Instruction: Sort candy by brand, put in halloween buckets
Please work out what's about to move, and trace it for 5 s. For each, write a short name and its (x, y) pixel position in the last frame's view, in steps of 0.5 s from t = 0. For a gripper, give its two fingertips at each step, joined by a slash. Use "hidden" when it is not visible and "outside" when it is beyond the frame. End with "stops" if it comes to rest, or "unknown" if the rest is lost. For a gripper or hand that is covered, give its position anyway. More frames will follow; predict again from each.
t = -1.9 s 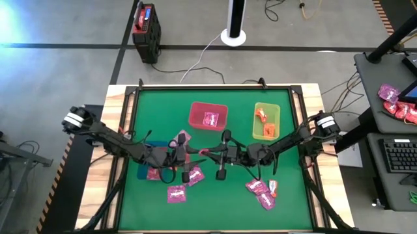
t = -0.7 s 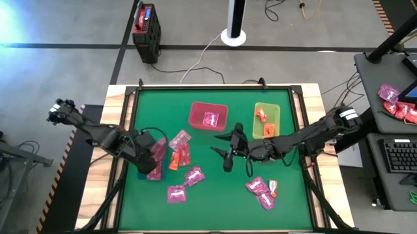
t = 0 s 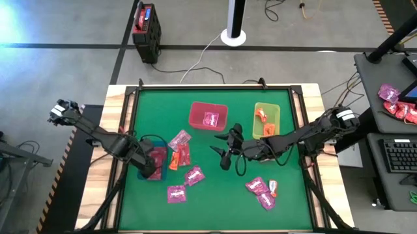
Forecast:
purple candy packet: (194, 175) (194, 175) (194, 175) (194, 175) (192, 177) (192, 179) (192, 180) (192, 180) (191, 180) (193, 173) (201, 130)
robot's left gripper: (144, 161)/(147, 164) (165, 151)/(167, 157) (169, 146)/(170, 152) stops
robot's right gripper: (210, 146)/(214, 137) (206, 158)/(208, 148) (199, 174)/(199, 165) (195, 175)/(195, 167) (196, 171)/(196, 171) (193, 169)/(193, 169) (193, 175)/(191, 170) (194, 184)/(191, 171) (195, 182)/(192, 173) (197, 176)/(196, 173) (205, 127)/(205, 125)

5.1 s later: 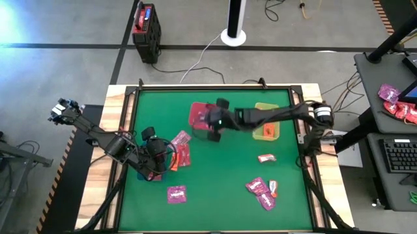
orange and white candy packet: (267, 158) (267, 158) (267, 158) hidden hidden hidden hidden hidden hidden hidden (263, 125)
robot's left gripper: (170, 145)/(172, 151) (170, 145)/(172, 151) (171, 145)/(172, 152) (171, 146)/(173, 152) (172, 145)/(174, 151) (172, 145)/(174, 151) (172, 144)/(174, 150) (173, 144)/(175, 150) (173, 144)/(175, 151) (176, 146)/(177, 153) (181, 157)/(182, 163)
robot's right gripper: (206, 120)/(207, 118) (210, 118)/(213, 110) (228, 146)/(231, 139) (265, 169)/(266, 160) (266, 161)/(268, 153) (261, 163)/(262, 155) (254, 161)/(254, 160) (257, 121)/(257, 121) (266, 119)/(269, 117) (254, 124)/(261, 119) (234, 144)/(239, 137)

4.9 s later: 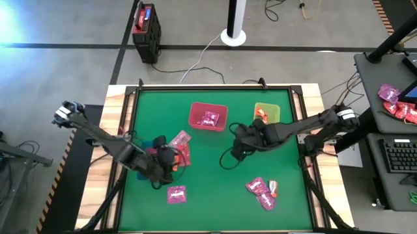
red candy packet: (184, 155) (184, 155) (184, 155) (184, 155) (185, 153) (186, 157) (159, 167) (157, 165) hidden hidden hidden
robot's left gripper: (179, 155)/(181, 162) (184, 165)/(184, 171) (185, 158)/(186, 168) (186, 155)/(187, 164) (187, 159)/(187, 159) (186, 164)/(186, 164) (156, 161)/(156, 161) (154, 159)/(155, 163) (167, 158)/(167, 166) (175, 150)/(176, 158) (175, 150)/(176, 157)
robot's right gripper: (237, 141)/(242, 134) (231, 150)/(235, 142) (230, 150)/(235, 142) (230, 150)/(235, 142) (230, 150)/(235, 142) (230, 150)/(235, 142) (229, 151)/(234, 143) (228, 151)/(233, 143) (231, 165)/(235, 158) (252, 185)/(258, 179) (250, 193)/(255, 187)

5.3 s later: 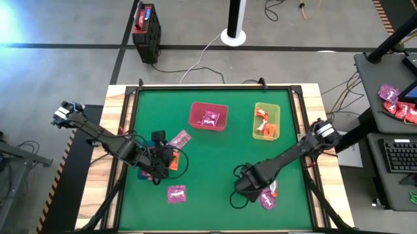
purple candy packet: (257, 187) hidden (259, 188) hidden (200, 117) stops
robot's left gripper: (175, 148)/(176, 156) (175, 148)/(176, 156) (175, 148)/(176, 156) (175, 148)/(176, 156) (174, 151)/(176, 159) (174, 152)/(175, 160) (178, 145)/(181, 152) (178, 136)/(182, 143) (179, 136)/(184, 145) stops
robot's right gripper: (259, 189)/(264, 181) (251, 194)/(256, 186) (251, 190)/(252, 189) (233, 161)/(233, 161) (203, 114)/(203, 114) (201, 113)/(204, 109) (207, 127)/(210, 121) (207, 132)/(210, 125) stops

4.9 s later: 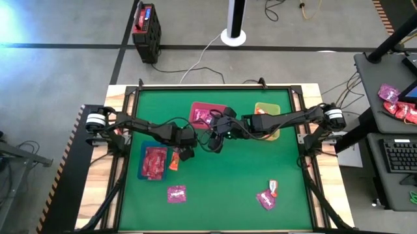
robot's left gripper: (181, 138)/(185, 145) (183, 142)/(184, 144) (184, 146)/(184, 147) (179, 154)/(179, 154) (158, 159)/(158, 160) (154, 159)/(154, 160) (161, 156)/(162, 164) (171, 151)/(172, 159) stops
robot's right gripper: (207, 132)/(210, 125) (207, 132)/(211, 125) (208, 134)/(211, 127) (208, 138)/(211, 131) (212, 142)/(215, 135) (225, 145)/(229, 139) (242, 169)/(245, 162) (270, 184)/(275, 177) (275, 184)/(281, 179) (270, 187)/(277, 183) (269, 190)/(277, 186)

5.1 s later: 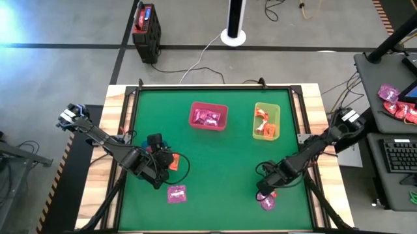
orange and white candy packet: (273, 189) (272, 189) (251, 153) (258, 114) (259, 116) stops
purple candy packet: (266, 200) (266, 200) (266, 200) (266, 200) (266, 200) (266, 200) (266, 200) (266, 200) (259, 190) (240, 167) (233, 129)
robot's left gripper: (171, 148)/(172, 156) (171, 147)/(173, 154) (173, 147)/(175, 154) (173, 148)/(176, 155) (174, 149)/(176, 156) (181, 156)/(182, 164) (185, 157)/(185, 165) (185, 157)/(186, 165) (185, 157)/(186, 165) (185, 153)/(187, 162) (185, 149)/(187, 157)
robot's right gripper: (269, 190)/(277, 186) (270, 189)/(274, 187) (249, 155)/(251, 154) (266, 118)/(270, 116) (254, 129)/(261, 125) (255, 187)/(260, 181) (265, 197)/(270, 190) (263, 198)/(268, 192) (265, 191)/(265, 191) (246, 171)/(246, 171) (232, 121)/(232, 121)

